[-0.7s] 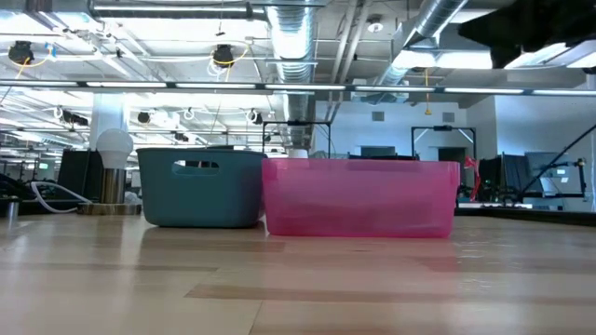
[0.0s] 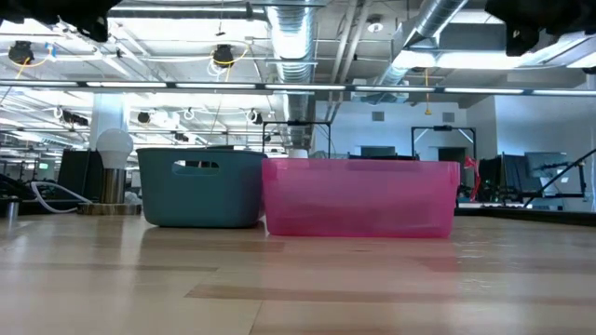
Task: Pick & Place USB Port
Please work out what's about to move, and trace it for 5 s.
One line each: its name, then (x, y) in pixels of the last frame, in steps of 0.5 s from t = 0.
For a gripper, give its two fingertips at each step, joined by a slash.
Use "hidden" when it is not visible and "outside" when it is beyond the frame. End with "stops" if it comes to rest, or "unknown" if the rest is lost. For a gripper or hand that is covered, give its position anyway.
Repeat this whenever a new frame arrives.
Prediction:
robot's left gripper: outside (125, 0)/outside (125, 11)/(115, 2) (125, 18)/(115, 10) (125, 36)/(115, 28) (125, 49)/(114, 42) (125, 49)/(114, 42) (124, 72)/(114, 66) stops
robot's right gripper: (486, 9)/(485, 10) outside outside (501, 4)/(501, 4) (489, 30)/(489, 30) (484, 49)/(483, 49) (483, 60)/(483, 60) (483, 66)/(483, 66) (483, 75)/(483, 75) (481, 89)/(481, 89) (481, 87)/(481, 87)

